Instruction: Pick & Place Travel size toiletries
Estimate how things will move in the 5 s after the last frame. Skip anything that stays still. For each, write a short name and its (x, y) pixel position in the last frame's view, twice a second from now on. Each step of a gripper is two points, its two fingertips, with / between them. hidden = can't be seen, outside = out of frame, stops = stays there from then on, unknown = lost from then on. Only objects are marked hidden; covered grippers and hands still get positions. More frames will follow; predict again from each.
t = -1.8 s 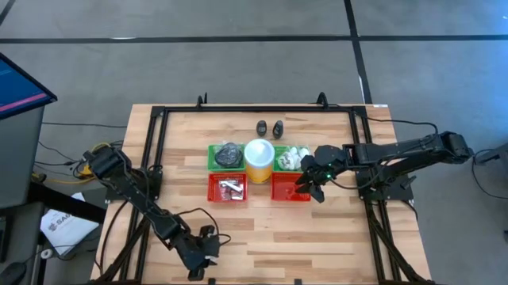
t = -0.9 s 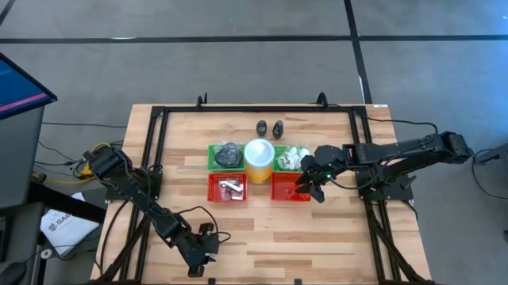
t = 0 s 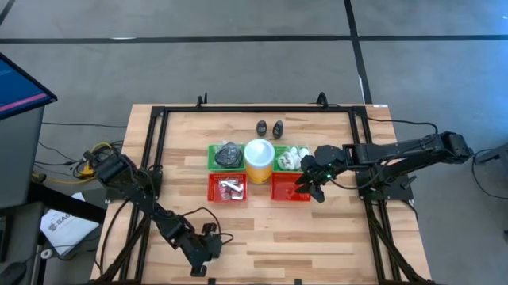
white plastic-wrapped toiletry packet: (209, 254) (209, 254) (214, 250) (227, 240) (238, 231) (243, 230) stops
robot's left gripper: (215, 258)/(215, 259) (216, 260)/(216, 260) (222, 251)/(222, 251) (234, 242)/(234, 242) (246, 232)/(246, 232) (249, 229)/(249, 229) (249, 230)/(249, 230) (249, 229)/(249, 229) (250, 229)/(250, 229) (252, 226)/(252, 226) (253, 222)/(253, 222)
robot's right gripper: (295, 192)/(295, 185) (295, 192)/(295, 185) (295, 192)/(295, 186) (292, 203)/(290, 195) (285, 211)/(281, 202) (268, 217)/(263, 208) (254, 224)/(250, 215) (254, 232)/(249, 223) (253, 230)/(248, 220) (251, 227)/(248, 221) (250, 224)/(250, 223)

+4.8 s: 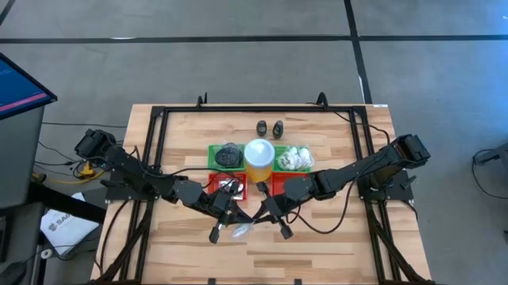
white plastic-wrapped toiletry packet: (244, 229) (248, 224) (252, 220) (264, 203) (275, 185) (284, 172) (288, 160) stops
robot's left gripper: (253, 222)/(253, 222) (255, 217)/(254, 219) (249, 210)/(248, 216) stops
robot's right gripper: (250, 224)/(250, 223) (250, 224)/(250, 224) (256, 219)/(256, 219) (269, 201)/(269, 201) (279, 183)/(279, 183) (288, 172)/(288, 172) (292, 158)/(292, 158) (290, 152)/(290, 152) (288, 153)/(288, 153) (291, 157)/(291, 157) (290, 159)/(290, 159)

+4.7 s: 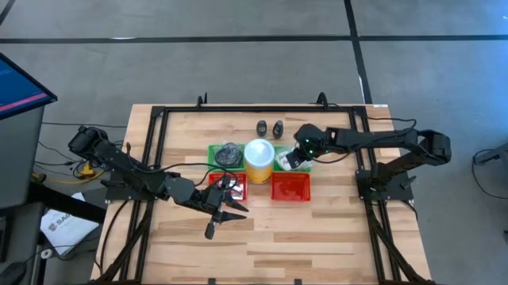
robot's right gripper: (290, 157)/(290, 157) (290, 160)/(290, 159) (288, 160)/(291, 157) (287, 147)/(291, 143) (285, 134)/(290, 130) (283, 130)/(290, 124) (277, 129)/(284, 123) (273, 129)/(280, 122) (275, 126)/(278, 124) (275, 127)/(277, 124) (281, 121)/(284, 118)

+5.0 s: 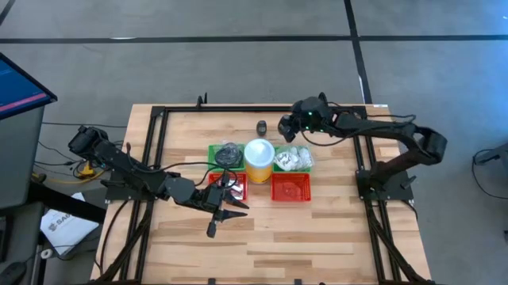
black mini deodorant: (283, 125) (287, 133) (286, 153) (291, 174) (294, 182) (293, 183) (293, 182) (292, 181) (290, 184) stops
robot's left gripper: (249, 209)/(248, 214) (249, 209)/(248, 214) (248, 213)/(246, 218) (245, 220)/(243, 226) stops
robot's right gripper: (282, 121)/(284, 118) (286, 126)/(288, 123) (285, 148)/(286, 145) (288, 173)/(289, 168) (292, 181)/(294, 177) (290, 182)/(292, 178) (291, 182)/(293, 178) (290, 183)/(294, 174) (287, 180)/(291, 173) (286, 169)/(290, 163) (282, 149)/(286, 143)

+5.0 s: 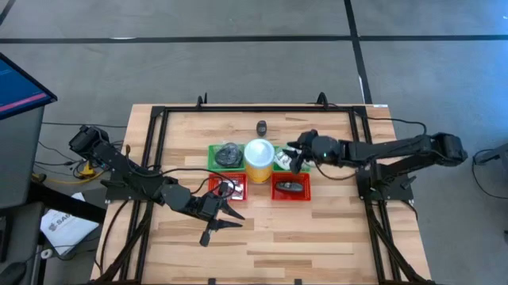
black mini deodorant: (261, 128) (261, 128) (261, 128) (261, 128) (261, 128) (260, 129) (259, 130) (259, 130) (260, 129) (267, 125) (278, 128)
robot's left gripper: (245, 220)/(243, 225) (246, 214)/(245, 219) (252, 194)/(252, 199) (255, 175)/(256, 180) stops
robot's right gripper: (282, 150)/(286, 145) (284, 134)/(288, 128) (284, 128)/(287, 122) (270, 129)/(273, 123) (262, 129)/(264, 122) (260, 128)/(262, 121) (258, 127)/(259, 121) (255, 127)/(256, 124) (256, 127)/(257, 123) (260, 122)/(261, 119) (275, 124)/(276, 120)

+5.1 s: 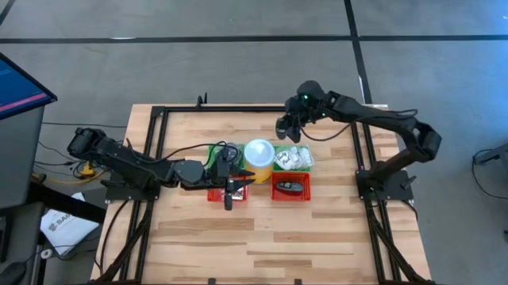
black mini deodorant: (281, 129) (287, 147) (289, 167) (287, 178) (284, 189) (284, 190) (285, 191) (284, 190) stops
robot's left gripper: (255, 174)/(256, 179) (255, 174)/(256, 179) (255, 175)/(256, 180) (255, 175)/(255, 180) (255, 175)/(255, 180) (255, 176)/(255, 181) (255, 176)/(255, 181) (255, 176)/(255, 181) (255, 176)/(255, 181) (247, 172)/(247, 177) (221, 162)/(221, 167)
robot's right gripper: (277, 126)/(278, 122) (282, 145)/(283, 141) (284, 169)/(284, 165) (283, 188)/(283, 183) (281, 191)/(281, 186) (281, 191)/(281, 186) (281, 195)/(281, 183) (279, 190)/(279, 181) (275, 182)/(275, 174) (289, 177)/(290, 168) (310, 173)/(311, 165)

